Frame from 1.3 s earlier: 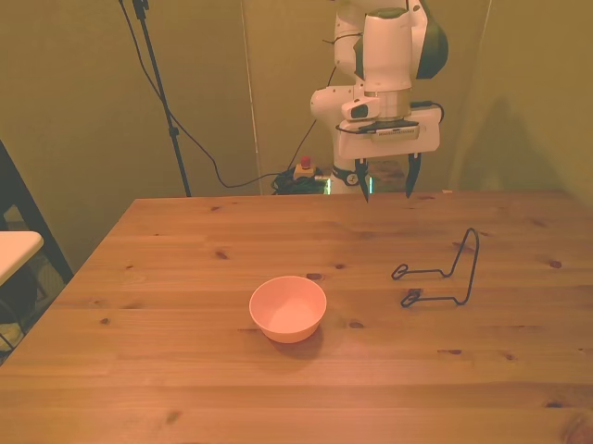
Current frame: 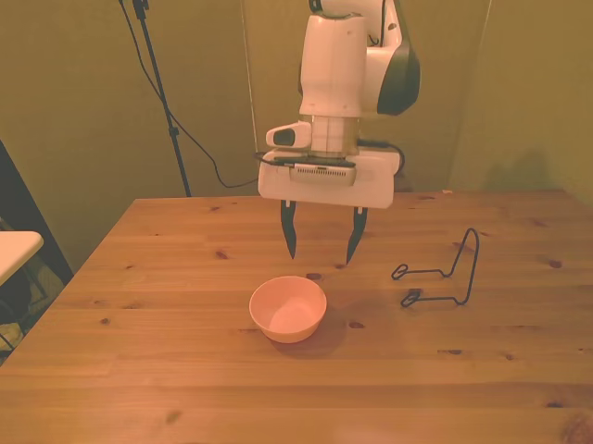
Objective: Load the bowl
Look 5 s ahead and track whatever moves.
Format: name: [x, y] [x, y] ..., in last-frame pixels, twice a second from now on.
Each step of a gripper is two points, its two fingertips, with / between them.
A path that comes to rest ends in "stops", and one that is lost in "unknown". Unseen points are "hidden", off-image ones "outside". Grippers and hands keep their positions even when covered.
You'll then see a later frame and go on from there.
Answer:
orange plastic bowl: [288, 309] [288, 309] [288, 309] [287, 309] [277, 308] [285, 300] [354, 241] [404, 244] [438, 249] [446, 256] [445, 264]
gripper: [295, 253]/[343, 259] [291, 302]/[338, 312] [285, 313]/[331, 324] [291, 315]/[325, 323] [298, 317]/[311, 320] [308, 312]/[309, 312] [381, 234]/[381, 234] [453, 216]/[453, 216] [456, 224]/[456, 224] [463, 230]/[463, 230] [461, 237]/[461, 237]

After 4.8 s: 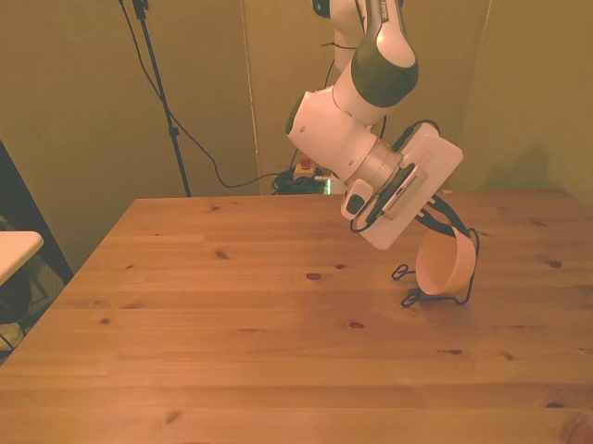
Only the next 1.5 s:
gripper: [462, 235]/[462, 235] [459, 240]/[459, 240] [456, 243]/[462, 236] [402, 229]/[426, 209]

